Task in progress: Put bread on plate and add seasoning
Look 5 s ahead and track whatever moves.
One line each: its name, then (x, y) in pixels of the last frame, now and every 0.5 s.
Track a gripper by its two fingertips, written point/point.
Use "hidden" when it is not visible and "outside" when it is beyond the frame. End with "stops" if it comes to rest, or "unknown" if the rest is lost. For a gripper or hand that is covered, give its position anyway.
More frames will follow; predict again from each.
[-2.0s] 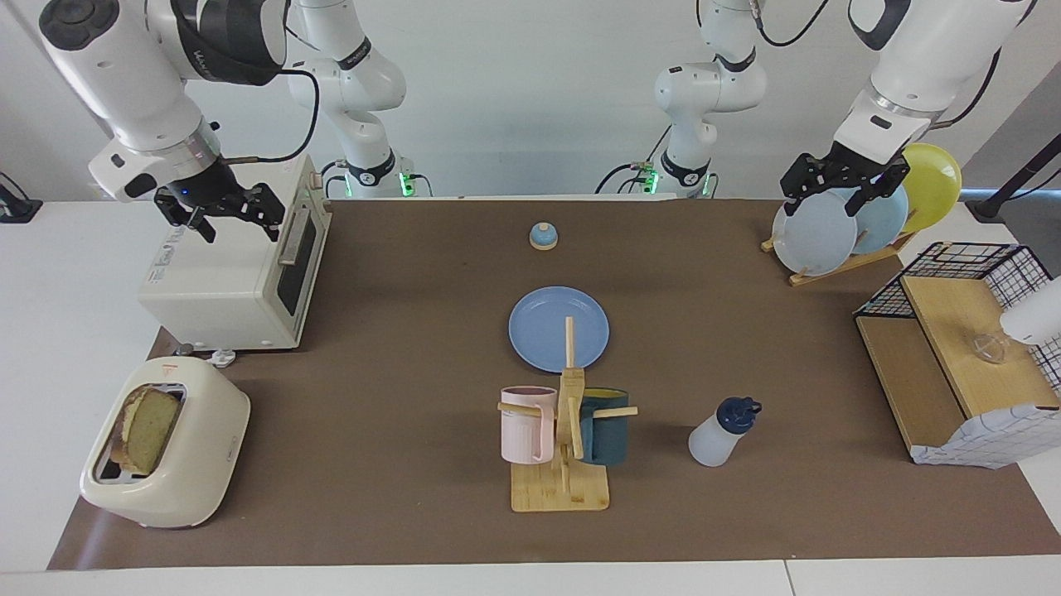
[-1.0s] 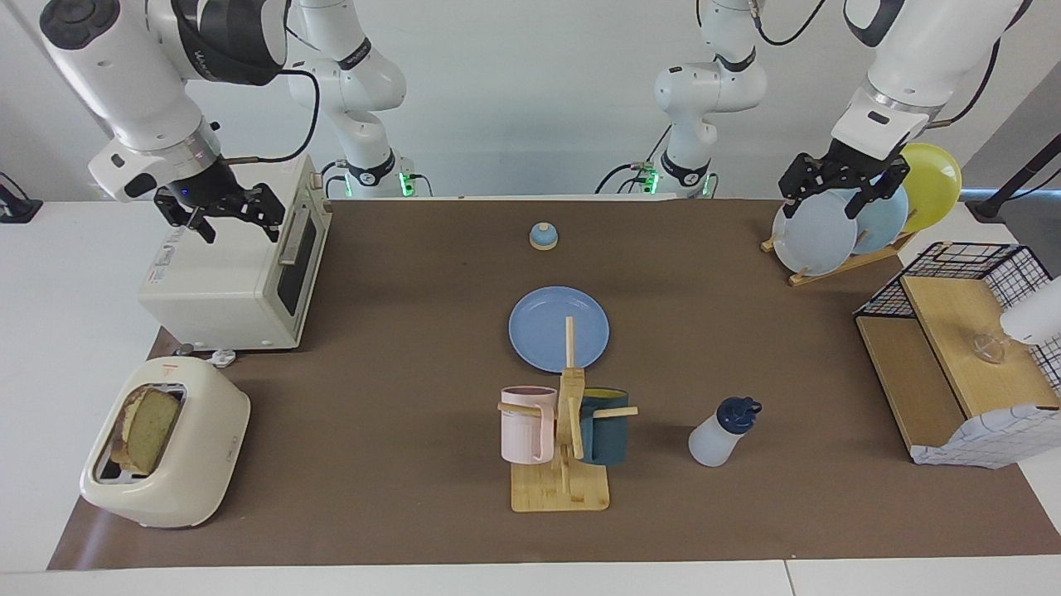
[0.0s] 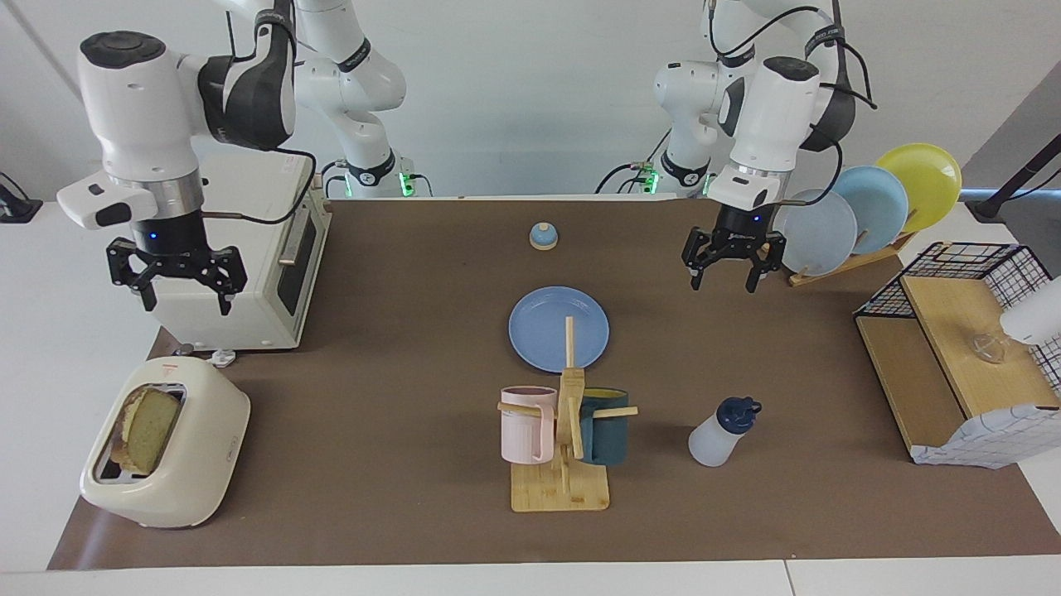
bread slice: (146, 430) (146, 430) (146, 430) (146, 430) (146, 430) (138, 430) (112, 410) (197, 333) (407, 289) (556, 275) (574, 291)
robot's left gripper: (696, 288)/(746, 290) (667, 314)/(714, 319) (663, 344)/(709, 349) (672, 365)/(718, 369) (676, 383)/(723, 386) (687, 399)/(736, 398) (687, 418)/(735, 415) (701, 422)/(749, 418) (696, 425)/(745, 421) stops
robot's right gripper: (150, 313)/(220, 317) (120, 358)/(191, 363) (104, 370)/(172, 376) (108, 388)/(169, 394) (108, 401)/(162, 406) (127, 404)/(135, 404) (100, 378)/(107, 378) (235, 272)/(242, 271) (405, 261)/(410, 259) (545, 255)/(548, 254) (555, 281)/(559, 280)

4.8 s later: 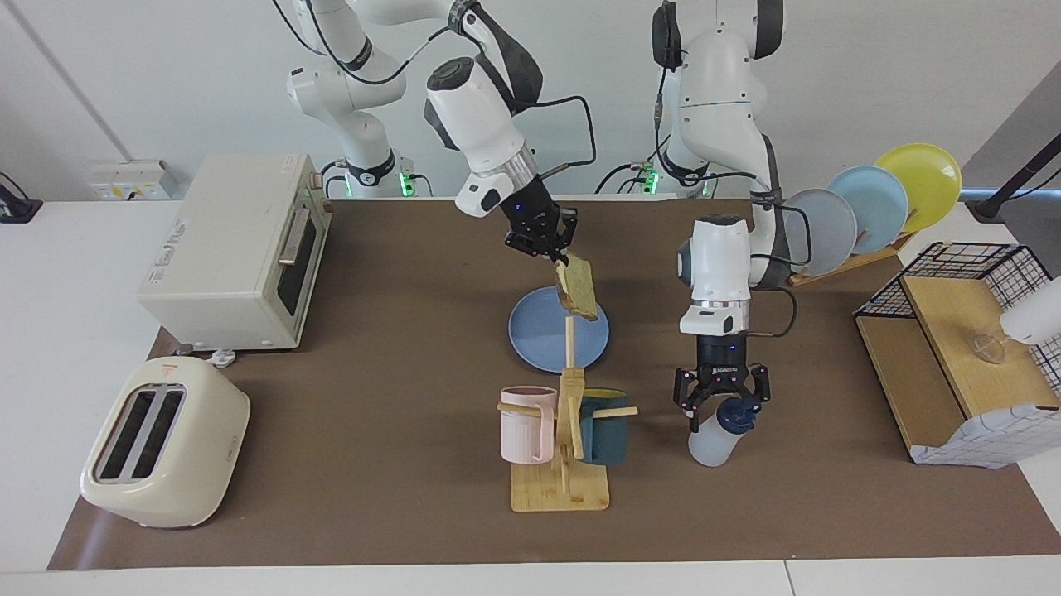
bread slice: (577, 285) (572, 299) (566, 310) (560, 315) (554, 317) (546, 322) stops
seasoning bottle with blue cap: (721, 432) (721, 432) (721, 432) (722, 433) (731, 435) (746, 433) (752, 414) (748, 360) (741, 300) (713, 230) (684, 186)
robot's left gripper: (698, 431)/(748, 427) (698, 433)/(748, 429) (698, 434)/(748, 429) (711, 439)/(736, 437) (723, 442)/(744, 440) (735, 440)/(757, 437) (745, 424)/(766, 421) (736, 368)/(758, 370) (721, 282)/(743, 288) (700, 220)/(719, 231) (680, 183)/(693, 199)
robot's right gripper: (560, 269)/(563, 268) (559, 287)/(563, 286) (551, 296)/(554, 295) (544, 295)/(547, 294) (533, 300)/(538, 299) (503, 308)/(540, 299) (478, 319)/(521, 309) (477, 301)/(525, 289) (467, 276)/(517, 263) (481, 227)/(531, 215) (516, 175)/(567, 164)

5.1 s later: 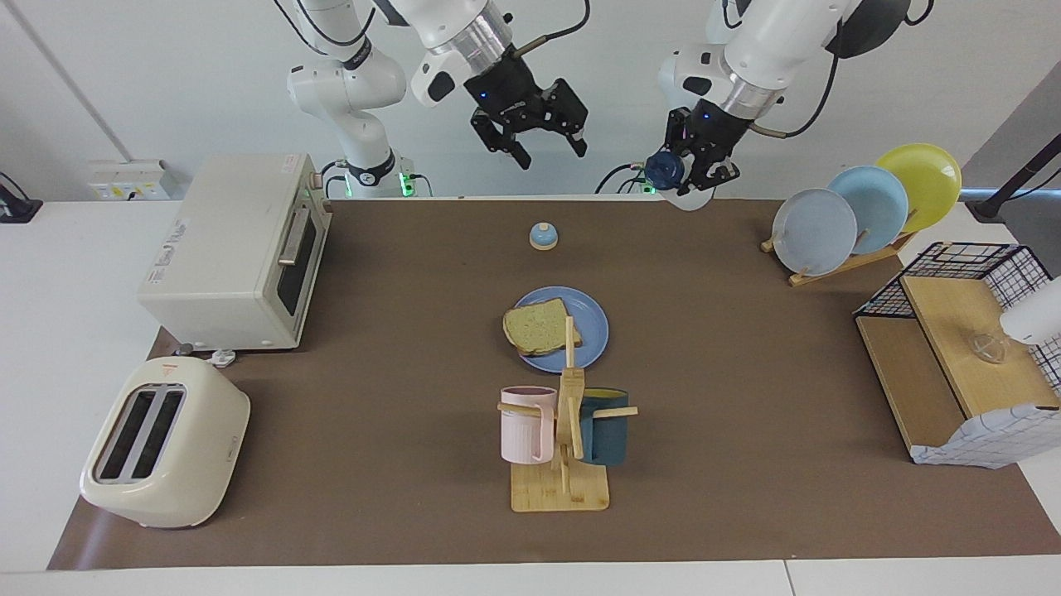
seasoning bottle with blue cap: (678, 179) (669, 162) stops
robot's left gripper: (673, 177)/(685, 192) (666, 157)/(674, 174) (666, 152)/(673, 169) stops
robot's right gripper: (529, 166)/(581, 154) (563, 135)/(609, 121) (585, 126)/(627, 113) (600, 133)/(634, 122) (611, 141)/(643, 131) (618, 140)/(641, 133) (625, 139)/(633, 137) (627, 141)/(631, 140) (628, 149)/(631, 148) (614, 163)/(631, 157) (497, 220)/(553, 200)

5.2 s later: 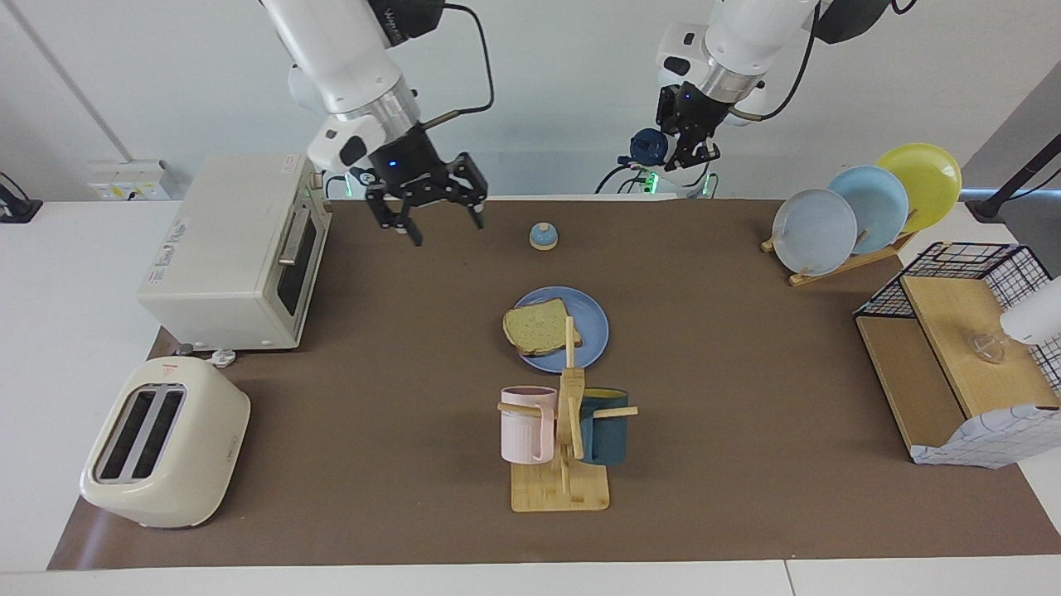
seasoning bottle with blue cap: (668, 161) (674, 172) (668, 199) (642, 233) (626, 261) (628, 282) (636, 288) (644, 294) (649, 292) (618, 268) (609, 256)
robot's left gripper: (662, 152)/(671, 167) (671, 168)/(681, 182) (663, 202)/(673, 215) (631, 236)/(640, 247) (621, 261)/(628, 272) (629, 274)/(636, 284) (638, 278)/(644, 288) (643, 290)/(648, 300) (654, 293)/(659, 303) (612, 261)/(614, 270) (618, 261)/(621, 269)
robot's right gripper: (424, 242)/(481, 226) (311, 239)/(370, 239) (246, 226)/(307, 228) (247, 223)/(305, 226) (245, 225)/(304, 228) (235, 225)/(294, 228) (225, 228)/(285, 229) stops

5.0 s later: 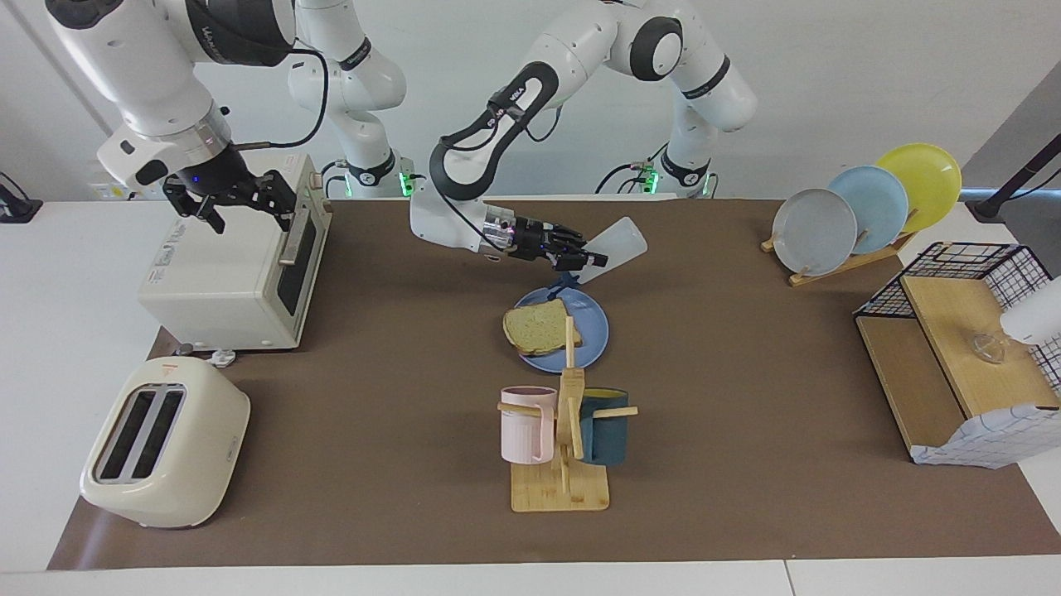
seasoning bottle with blue cap: (605, 253) (666, 290) (619, 267) (609, 255) (674, 300) (622, 274) (608, 259) (651, 218) (742, 177) (808, 172) (826, 201)
robot's left gripper: (615, 259)/(618, 267) (665, 291)/(671, 300) (612, 263)/(615, 272) (607, 256)/(610, 264) (674, 302)/(681, 310) (625, 279)/(628, 287) (614, 247)/(619, 254) (642, 223)/(651, 228) (731, 174)/(749, 178) (808, 184)/(832, 188) (821, 217)/(846, 220)

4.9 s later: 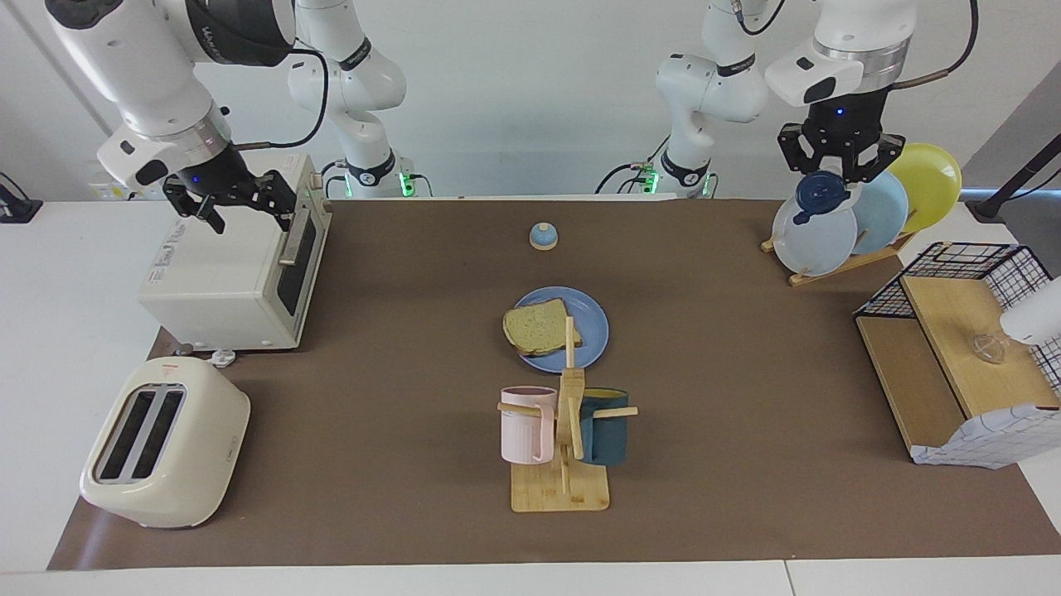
seasoning bottle with blue cap: (829, 190) (814, 244) (788, 284) (761, 324) (741, 358) (727, 381) (724, 386) (717, 391) stops
robot's left gripper: (822, 208)/(848, 212) (801, 252)/(826, 254) (783, 288)/(804, 290) (754, 329)/(774, 330) (729, 373)/(748, 375) (720, 385)/(739, 387) (716, 391)/(734, 393) (709, 397)/(728, 399) (693, 389)/(743, 393) (690, 385)/(739, 389) (690, 364)/(737, 368)

